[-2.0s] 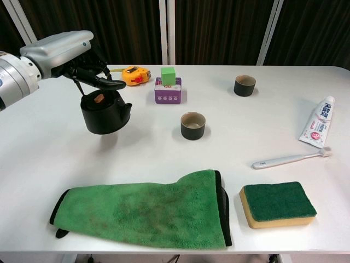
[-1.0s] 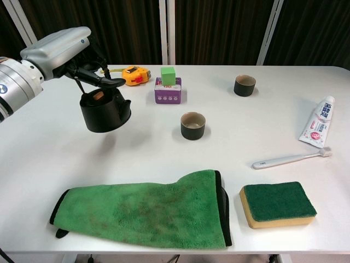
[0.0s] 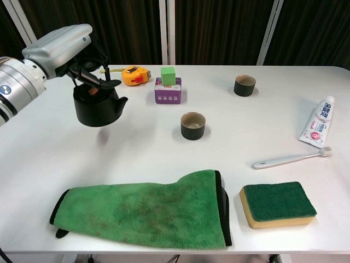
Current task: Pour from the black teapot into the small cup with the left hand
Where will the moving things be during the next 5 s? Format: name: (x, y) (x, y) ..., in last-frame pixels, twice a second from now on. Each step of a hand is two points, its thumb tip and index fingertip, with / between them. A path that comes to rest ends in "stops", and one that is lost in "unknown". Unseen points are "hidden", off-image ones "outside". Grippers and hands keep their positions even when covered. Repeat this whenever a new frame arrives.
black teapot: (97, 99) (118, 98) (137, 96) (151, 95) (161, 94) (164, 94) (164, 92) (164, 91) (164, 91) (161, 91) (160, 91)
five-fingered robot hand: (120, 82)/(94, 67) (144, 86)/(120, 69) (165, 87)/(142, 68) (179, 87)/(160, 68) (190, 87)/(172, 67) (194, 89)/(178, 70) (194, 88)/(179, 70) (195, 88)/(180, 70) (194, 89)/(180, 71) (191, 90)/(178, 71) (190, 89)/(177, 71)

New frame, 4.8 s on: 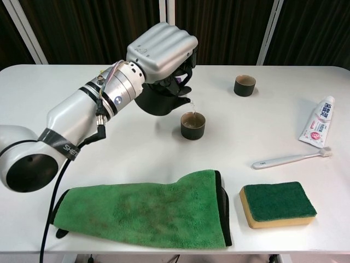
black teapot: (160, 90) (160, 91) (160, 91) (160, 91) (161, 91) (161, 89) (160, 89) (162, 90) (128, 94) (100, 100) (99, 113)
five-fingered robot hand: (190, 89)/(177, 70) (190, 90)/(177, 71) (189, 91)/(178, 72) (189, 92)/(178, 74) (189, 92)/(179, 74) (189, 91)/(180, 74) (188, 90)/(178, 72) (193, 84)/(177, 65) (153, 82)/(132, 66) (120, 85)/(94, 70) (116, 93)/(89, 83)

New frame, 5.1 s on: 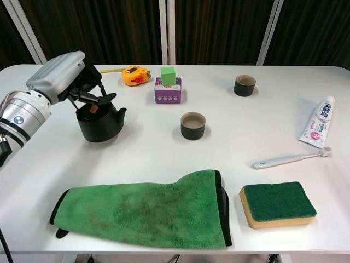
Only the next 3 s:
black teapot: (100, 116) (100, 120) (98, 122) stops
five-fingered robot hand: (115, 95)/(88, 85) (116, 101)/(90, 91) (121, 97)/(92, 92) (123, 95)/(95, 93) (124, 94)/(101, 94) (121, 90)/(108, 89) (42, 76)/(44, 21)

